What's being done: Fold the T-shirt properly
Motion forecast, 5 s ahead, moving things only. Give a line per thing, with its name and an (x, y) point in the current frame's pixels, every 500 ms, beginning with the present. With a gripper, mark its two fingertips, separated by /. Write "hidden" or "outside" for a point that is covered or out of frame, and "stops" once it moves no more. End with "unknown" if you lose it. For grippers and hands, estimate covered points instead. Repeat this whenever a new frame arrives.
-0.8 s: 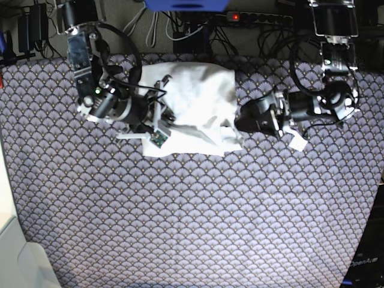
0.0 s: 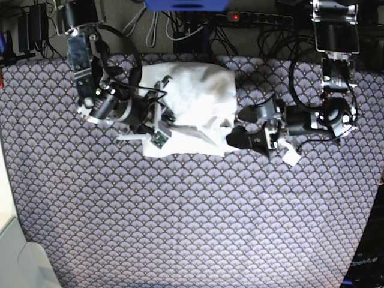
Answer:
white folded T-shirt: (189, 110) (188, 110) (188, 110) (187, 110) (185, 112) (191, 133) (182, 142) (173, 145) (164, 149) (159, 148) (154, 146)
robot's left gripper: (240, 121)/(229, 140) (254, 113)/(233, 129) (224, 104)/(201, 118) (221, 101)/(197, 115) (212, 109)/(209, 110) (215, 132)/(211, 134) (207, 134)/(203, 134) (203, 154)/(199, 151) (184, 173)/(182, 168) (167, 173)/(166, 169) (162, 172)/(160, 167)
robot's right gripper: (172, 118)/(168, 123) (169, 121)/(166, 126) (169, 121)/(165, 126) (169, 121)/(165, 125) (166, 122)/(162, 126) (152, 118)/(148, 124) (144, 106)/(141, 112) (112, 110)/(108, 114) (82, 116)/(78, 120) (78, 114)/(73, 118) (78, 114)/(74, 118)

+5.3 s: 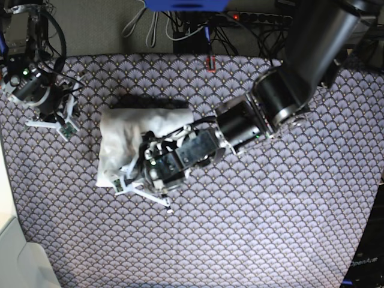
robot's left gripper: (149, 175)/(147, 170) (151, 180)/(146, 165) (151, 194)/(139, 162) (203, 233)/(189, 223) (264, 174)/(263, 174) (285, 155)/(284, 155) (315, 133)/(314, 133) (332, 109)/(331, 109) (338, 81)/(337, 81) (342, 70)/(342, 70) (323, 23)/(322, 22)
robot's right gripper: (78, 114)/(74, 118) (78, 115)/(74, 119) (79, 115)/(74, 119) (79, 131)/(74, 135) (114, 160)/(109, 163) (125, 135)/(121, 138) (167, 166)/(163, 171) (185, 173)/(182, 177) (176, 204)/(172, 207) (111, 167)/(107, 171) (56, 68)/(51, 71)

